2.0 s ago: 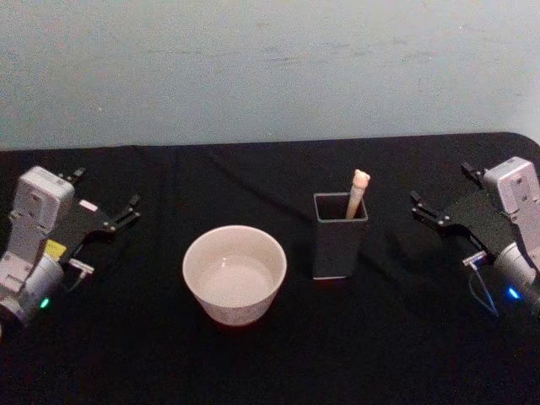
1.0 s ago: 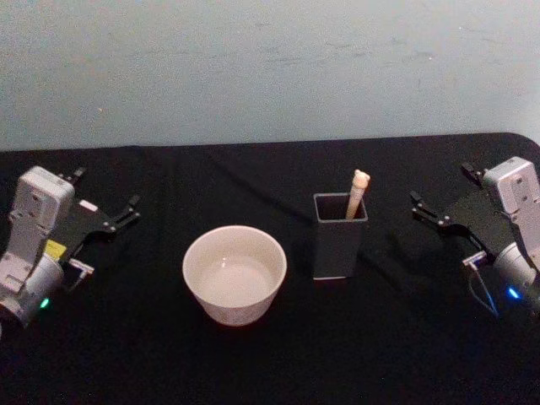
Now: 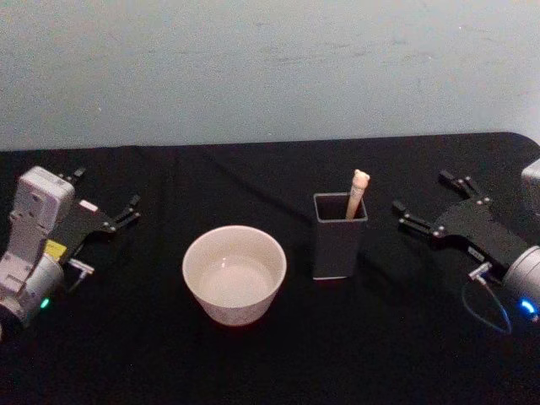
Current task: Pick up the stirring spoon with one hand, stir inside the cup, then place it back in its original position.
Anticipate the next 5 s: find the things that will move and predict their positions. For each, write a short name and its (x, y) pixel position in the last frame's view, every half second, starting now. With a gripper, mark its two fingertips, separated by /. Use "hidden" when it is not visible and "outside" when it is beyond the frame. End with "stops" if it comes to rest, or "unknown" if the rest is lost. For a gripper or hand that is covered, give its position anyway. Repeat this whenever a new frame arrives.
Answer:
metal spoon with cream handle: (349, 219) (349, 219) (349, 219) (349, 219) (349, 219) (349, 219) (351, 218) (351, 218) (353, 210) (351, 176) (324, 166)
robot's right gripper: (399, 206)/(444, 177) (358, 212)/(399, 181) (341, 199)/(380, 171) (341, 194)/(380, 168) (340, 195)/(380, 168) (345, 191)/(373, 172) (356, 185)/(366, 178) (357, 185)/(365, 179) (357, 179)/(366, 173) (366, 141)/(375, 135) (344, 102)/(354, 95)

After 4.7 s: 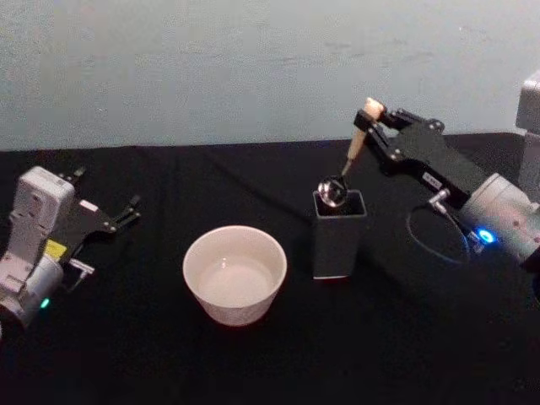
metal spoon with cream handle: (350, 156) (307, 172) (269, 195) (251, 238) (233, 259) (226, 253) (233, 236) (252, 231) (236, 248) (225, 258) (231, 237)
robot's right gripper: (363, 116)/(373, 110) (327, 103)/(337, 97) (271, 157)/(280, 149) (250, 203)/(258, 193) (226, 231)/(233, 220) (213, 228)/(220, 218) (226, 200)/(233, 191) (254, 195)/(261, 186) (243, 230)/(250, 220) (213, 230)/(220, 220) (216, 207)/(224, 198)

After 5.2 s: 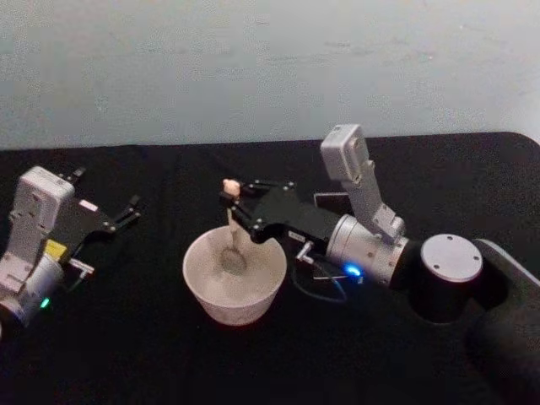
metal spoon with cream handle: (233, 229) (260, 231) (249, 258) (222, 262) (237, 234) (256, 231) (253, 254) (228, 258) (229, 241) (246, 242) (254, 231)
robot's right gripper: (226, 196)/(233, 187) (255, 196)/(263, 188) (244, 227)/(251, 217) (215, 231)/(222, 221) (222, 201)/(229, 193) (253, 194)/(261, 185) (251, 225)/(258, 215) (219, 233)/(226, 222) (223, 204)/(231, 195) (247, 205)/(255, 196) (242, 204)/(250, 196)

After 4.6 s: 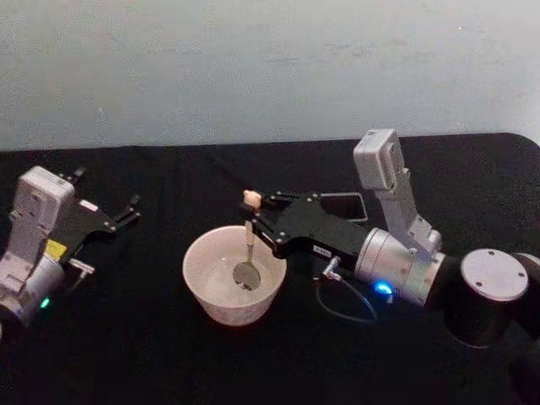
metal spoon with cream handle: (249, 242) (256, 228) (262, 213) (288, 176) (325, 133) (356, 135) (359, 160) (351, 187) (344, 211) (342, 220) (342, 222)
robot's right gripper: (246, 207)/(254, 199) (243, 202)/(251, 194) (261, 181)/(269, 174) (291, 135)/(300, 130) (343, 86)/(353, 83) (378, 93)/(387, 89) (376, 118)/(386, 115) (363, 150)/(372, 146) (352, 179)/(361, 175) (351, 188)/(360, 185) (351, 190)/(360, 186)

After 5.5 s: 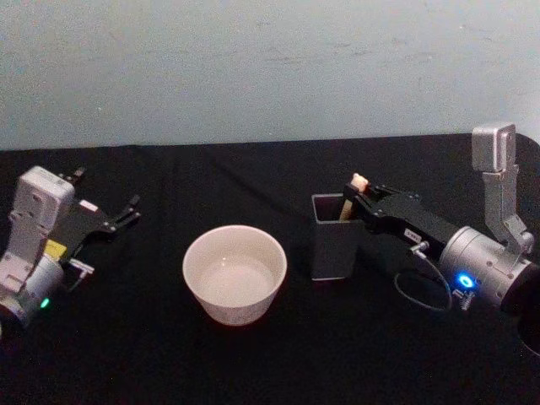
robot's right gripper: (351, 190)/(360, 186) (351, 188)/(360, 184) (352, 187)/(361, 184) (347, 188)/(362, 182) (338, 191)/(370, 178) (335, 193)/(374, 177) (370, 142)/(420, 126) (402, 172)/(455, 163) (399, 200)/(451, 190) stops

